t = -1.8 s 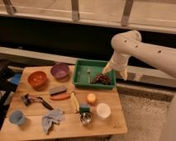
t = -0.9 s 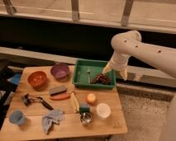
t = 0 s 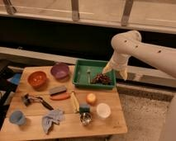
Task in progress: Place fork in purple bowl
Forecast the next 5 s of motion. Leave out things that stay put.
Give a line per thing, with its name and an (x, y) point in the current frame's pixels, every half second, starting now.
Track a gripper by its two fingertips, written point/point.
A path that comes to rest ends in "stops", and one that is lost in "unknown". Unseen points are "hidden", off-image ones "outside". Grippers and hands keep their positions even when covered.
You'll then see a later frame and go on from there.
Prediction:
robot's right gripper: (105, 73)/(125, 79) (105, 73)/(125, 79) (95, 67)/(114, 71) (91, 66)/(110, 69) (86, 63)/(104, 66) (82, 63)/(98, 66) (82, 63)/(98, 66) (83, 67)/(98, 70) (81, 68)/(96, 69) (81, 68)/(96, 69) (80, 69)/(95, 70)

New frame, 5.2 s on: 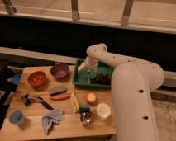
metal fork: (89, 75) (89, 75) (89, 75) (89, 75) (89, 75) (87, 75) (87, 74) (88, 70) (79, 66) (71, 62) (64, 62)
robot's right gripper: (81, 70)/(95, 70) (81, 72)/(96, 73) (81, 73)/(95, 75) (81, 74)/(95, 75) (83, 76)/(90, 76) (86, 76)/(87, 76) (86, 75)/(87, 76) (88, 69)/(89, 70) (86, 61)/(87, 61) (73, 58)/(74, 58) (65, 61)/(66, 61)

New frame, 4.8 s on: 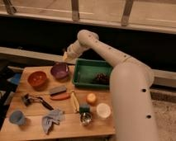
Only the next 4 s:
metal fork: (65, 60) (61, 64) (57, 69) (55, 71) (56, 71) (57, 71) (59, 71) (61, 71) (61, 71)
robot's right gripper: (66, 61)/(67, 61) (65, 61)/(66, 61) (58, 68)/(59, 68) (53, 72)/(54, 73) (56, 71)/(57, 71) (56, 71)/(57, 71) (58, 72)/(64, 72) (55, 71)/(68, 71) (53, 69)/(65, 70)

